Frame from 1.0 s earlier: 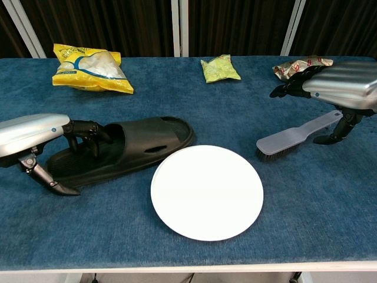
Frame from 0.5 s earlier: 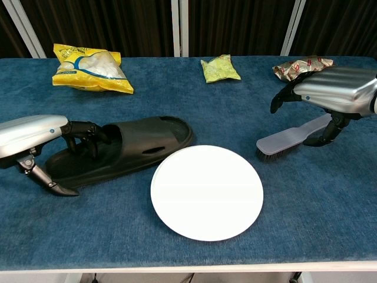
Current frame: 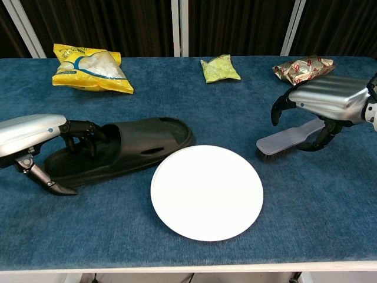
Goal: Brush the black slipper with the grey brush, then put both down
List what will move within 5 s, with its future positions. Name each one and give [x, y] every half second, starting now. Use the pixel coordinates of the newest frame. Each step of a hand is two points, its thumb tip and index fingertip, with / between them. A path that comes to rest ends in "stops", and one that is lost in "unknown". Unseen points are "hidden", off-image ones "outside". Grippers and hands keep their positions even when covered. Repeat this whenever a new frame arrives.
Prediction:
grey brush: [295, 136] [295, 136] [294, 136] [291, 117] [259, 84] [199, 87] [172, 104] [162, 113] [174, 99] [159, 114] [168, 111]
left robot hand: [77, 193]/[93, 157] [75, 193]/[92, 157] [74, 194]/[90, 157] [74, 194]/[90, 158] [75, 194]/[90, 158] [79, 191]/[90, 161] [83, 186]/[87, 165] stops
right robot hand: [297, 147]/[274, 124] [293, 148]/[276, 130] [291, 146]/[277, 132] [289, 127]/[278, 112] [257, 92]/[246, 76] [195, 92]/[184, 78] [167, 108]/[157, 96] [156, 116]/[148, 105] [168, 105]/[160, 93] [154, 118]/[145, 107] [162, 117]/[154, 105]

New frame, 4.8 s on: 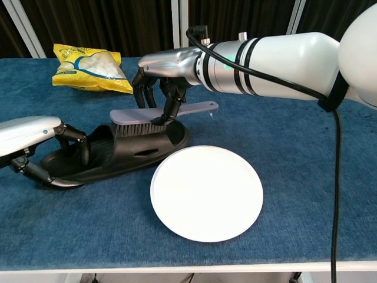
grey brush: [156, 117] [186, 103] [183, 86] [164, 108] [178, 105] [228, 88] [294, 107] [321, 126] [323, 134] stops
left robot hand: [83, 185]/[85, 165] [81, 186]/[84, 165] [82, 186]/[85, 165] [81, 185]/[84, 165] [81, 185]/[84, 165] [80, 177]/[83, 158] [59, 137]/[66, 104] [21, 108]/[25, 69] [9, 100]/[13, 61] stops
right robot hand: [151, 122]/[142, 110] [179, 109]/[171, 97] [176, 93]/[169, 80] [159, 114]/[150, 102] [173, 112]/[164, 99] [223, 96]/[213, 82] [290, 116]/[278, 100] [316, 137]/[305, 120] [318, 144]/[307, 127] [318, 145]/[304, 129] [322, 144]/[295, 109]

